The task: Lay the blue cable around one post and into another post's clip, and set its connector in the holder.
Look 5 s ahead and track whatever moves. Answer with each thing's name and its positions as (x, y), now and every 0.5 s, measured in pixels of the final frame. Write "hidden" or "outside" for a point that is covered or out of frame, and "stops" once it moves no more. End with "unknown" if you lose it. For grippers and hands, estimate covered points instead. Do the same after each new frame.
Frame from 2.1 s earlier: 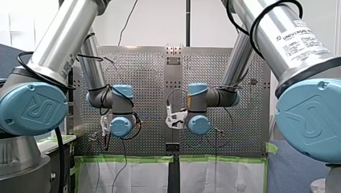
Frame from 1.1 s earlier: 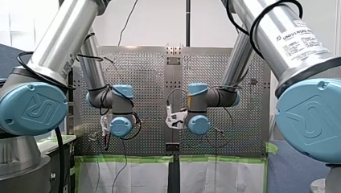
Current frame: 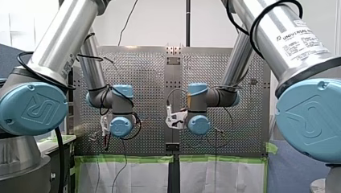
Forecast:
blue cable: (125, 149) (125, 149) (125, 149) (121, 152) (115, 157) (111, 160) (112, 152) (114, 143) (114, 135) (113, 127) (111, 118)
robot's left gripper: (134, 117) (134, 117) (134, 118) (134, 118) (127, 130) (124, 131) (120, 126) (123, 113) (122, 102) (120, 93) (116, 81)
robot's right gripper: (185, 114) (185, 114) (185, 114) (185, 114) (181, 124) (171, 138) (170, 129) (175, 118) (178, 100) (178, 81) (176, 62)

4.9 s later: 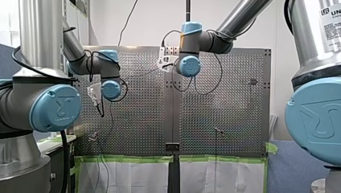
blue cable: (112, 120) (108, 112) (103, 104) (95, 97) (91, 94) (90, 94) (91, 95) (91, 96) (91, 98) (92, 100) (92, 101)
robot's left gripper: (117, 83) (112, 71) (107, 61) (100, 51) (91, 43) (92, 44) (94, 48) (92, 50) (90, 53) (93, 56) (94, 60)
robot's right gripper: (177, 65) (173, 52) (169, 44) (161, 44) (157, 43) (153, 46) (154, 44) (150, 50) (148, 51) (146, 55) (146, 61)

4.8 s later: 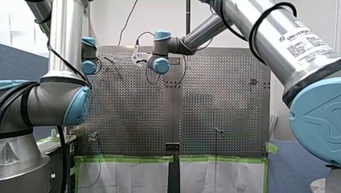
blue cable: (92, 101) (93, 102) (93, 103) (94, 104) (95, 105) (98, 106) (100, 105) (100, 102) (101, 96) (103, 91) (107, 87)
robot's left gripper: (94, 60) (95, 61) (96, 63) (97, 66) (97, 67) (97, 69) (98, 71) (99, 71) (103, 78) stops
robot's right gripper: (146, 59) (148, 65) (148, 68) (149, 73) (149, 78) (149, 79) (152, 86) (161, 94) (176, 102) (190, 108) (206, 114)

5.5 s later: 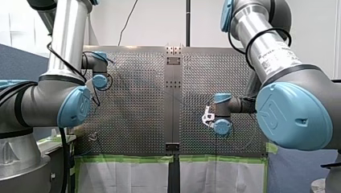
blue cable: (111, 83) (114, 81) (117, 81) (119, 81) (121, 82) stops
robot's right gripper: (223, 119) (230, 124) (237, 132) (248, 151) (257, 149) (259, 154) (259, 156) (256, 139) (253, 124) (253, 129) (253, 141)

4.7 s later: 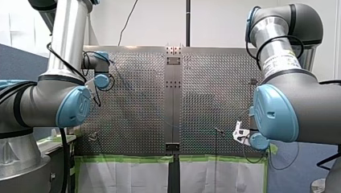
robot's left gripper: (106, 79) (106, 79) (107, 79) (106, 83) (103, 81) (103, 85) (101, 76) (95, 54) (96, 43) (101, 34) (101, 40)
robot's right gripper: (253, 138) (252, 140) (250, 138) (249, 139) (248, 139) (248, 140) (248, 140) stops

